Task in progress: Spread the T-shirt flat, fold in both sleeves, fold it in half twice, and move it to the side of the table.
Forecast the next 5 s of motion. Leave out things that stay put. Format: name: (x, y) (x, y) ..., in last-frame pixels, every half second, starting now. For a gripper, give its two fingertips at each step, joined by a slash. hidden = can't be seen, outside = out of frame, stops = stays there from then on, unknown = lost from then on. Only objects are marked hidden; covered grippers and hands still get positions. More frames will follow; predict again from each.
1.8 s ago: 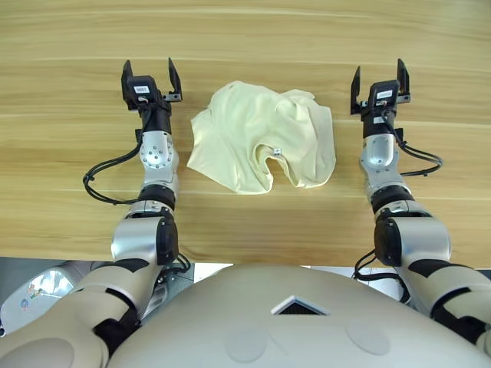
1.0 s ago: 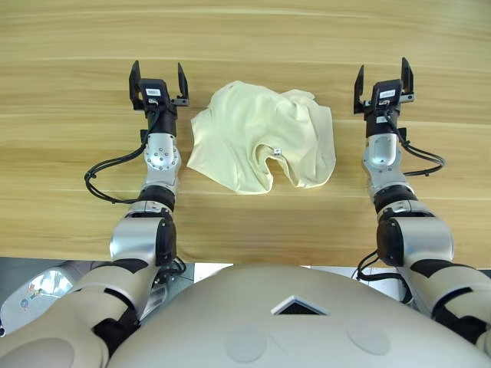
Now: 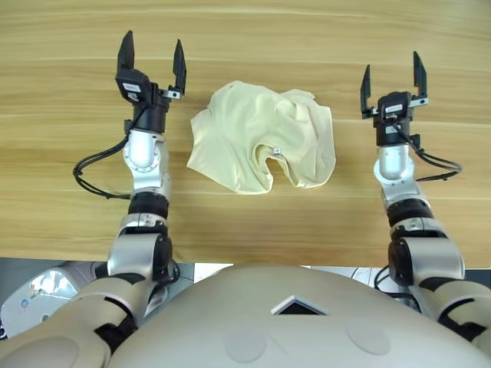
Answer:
left gripper: (130, 31)/(179, 39) (195, 117)/(217, 139) (243, 180)/(244, 212) (233, 153)/(227, 185) (237, 154)/(230, 184) (239, 157)/(232, 182) (234, 166)/(230, 175) (228, 159)/(225, 166) (222, 152)/(220, 157) (224, 149)/(222, 154) (222, 146)/(221, 151)
right gripper: (369, 64)/(415, 51) (348, 142)/(375, 120) (333, 203)/(346, 173) (340, 195)/(354, 166) (342, 195)/(356, 166) (341, 196)/(354, 167) (334, 196)/(344, 167) (330, 179)/(337, 148) (326, 163)/(331, 128) (325, 162)/(322, 146) (333, 157)/(329, 152)

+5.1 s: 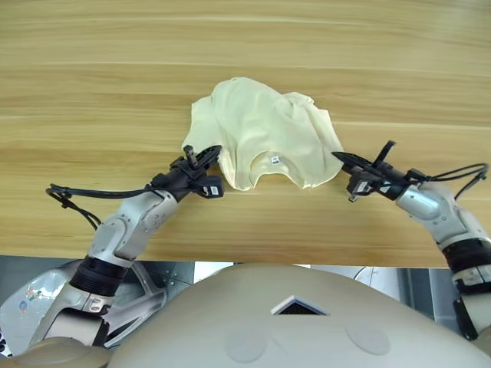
pale yellow T-shirt: (263, 134) (290, 173) (330, 69) (334, 40) (284, 124) (273, 146) (273, 149) (276, 148) (282, 149) (285, 155) (280, 151)
left gripper: (222, 146)/(220, 151) (187, 159)/(183, 166) outside outside (178, 186)/(175, 194) (164, 187)/(174, 204) (155, 159)/(185, 190) (145, 115)/(190, 150) (119, 106)/(165, 133) (120, 83)/(175, 113) (162, 102)/(202, 135)
right gripper: (335, 156)/(331, 153) (407, 181)/(404, 167) outside outside (362, 212)/(358, 203) (363, 223)/(372, 205) (360, 217)/(378, 192) (362, 188)/(381, 166) (377, 184)/(401, 162) (385, 182)/(414, 158) (372, 176)/(399, 152)

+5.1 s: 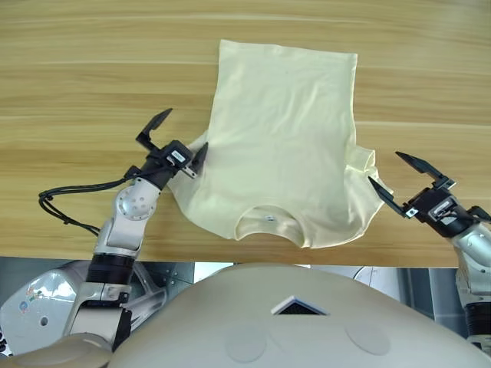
pale yellow T-shirt: (279, 150) (259, 146) (259, 146) (259, 146) (259, 146) (263, 144) (273, 145) (275, 145) (282, 142) stops
left gripper: (172, 108)/(207, 142) (153, 110)/(193, 141) (124, 94)/(174, 123) (113, 107)/(159, 133) (113, 108)/(159, 133) (112, 106)/(160, 130) (99, 97)/(159, 115) (83, 97)/(147, 109) (82, 102)/(145, 117) (120, 130)/(167, 166) (176, 176)/(185, 212)
right gripper: (368, 176)/(395, 152) (362, 172)/(387, 148) (328, 148)/(350, 124) (339, 141)/(363, 117) (335, 154)/(360, 129) (331, 166)/(351, 144) (351, 157)/(374, 137) (355, 142)/(379, 121) (371, 118)/(401, 99) (409, 73)/(452, 54) (444, 52)/(489, 36)

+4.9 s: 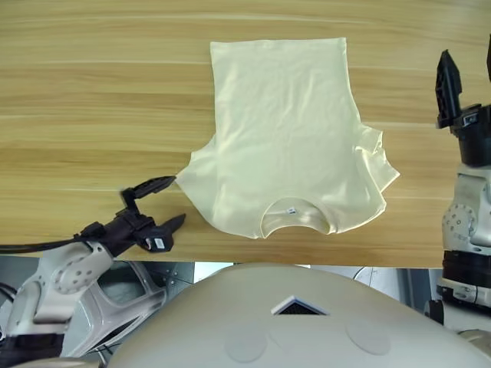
left gripper: (176, 177)/(186, 214) (177, 173)/(183, 202) (178, 168)/(181, 190) (181, 164)/(181, 179) (192, 162)/(191, 172) (203, 159)/(201, 166) (231, 166)/(227, 173) (242, 153)/(239, 159) (245, 162)/(248, 171) (211, 149)/(219, 165) (177, 136)/(190, 159)
right gripper: (446, 50)/(489, 34) (438, 61)/(483, 46) (431, 73)/(475, 57) (425, 82)/(469, 67) (424, 84)/(469, 68) (424, 85)/(468, 70) (418, 87)/(462, 71) (404, 92)/(447, 76) (404, 90)/(446, 74) (406, 89)/(448, 73) (409, 88)/(451, 73)

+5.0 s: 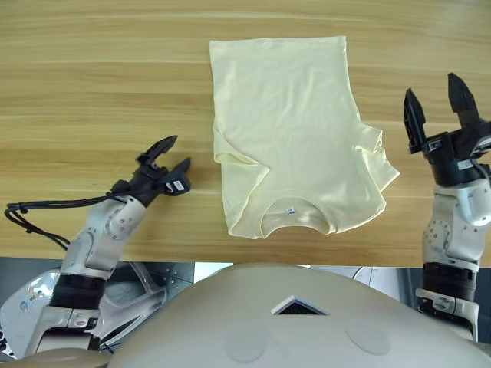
left gripper: (177, 136)/(190, 159) (207, 132)/(216, 157) (212, 123)/(220, 149) (210, 110)/(222, 134) (213, 99)/(226, 125) (215, 110)/(226, 136) (217, 121)/(226, 147) (223, 120)/(231, 146) (231, 109)/(240, 136) (239, 99)/(249, 126) (232, 101)/(242, 127)
right gripper: (409, 88)/(451, 73) (410, 89)/(452, 74) (408, 90)/(450, 76) (404, 91)/(445, 76) (404, 90)/(444, 74) (403, 90)/(444, 75) (403, 90)/(443, 76) (402, 92)/(441, 77) (399, 94)/(438, 80) (397, 97)/(436, 82) (411, 100)/(452, 86)

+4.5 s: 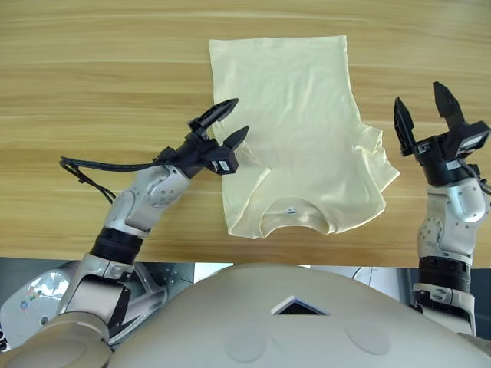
pale yellow T-shirt: (292, 137) (292, 137) (292, 137) (292, 137) (285, 133) stops
left gripper: (239, 99)/(249, 126) (232, 101)/(242, 127) (226, 103)/(235, 128) (225, 110)/(232, 133) (209, 97)/(219, 120) (203, 66)/(220, 94) (197, 53)/(220, 83) (200, 50)/(224, 80) (205, 53)/(229, 84) (207, 56)/(230, 86) (210, 60)/(232, 90)
right gripper: (397, 97)/(436, 82) (411, 100)/(452, 86) (426, 104)/(468, 90) (460, 131)/(489, 115) (386, 175)/(404, 153) (371, 194)/(386, 173) (377, 179)/(392, 157) (380, 167)/(387, 154) (377, 159)/(377, 153) (371, 152)/(370, 145) (367, 150)/(365, 144)

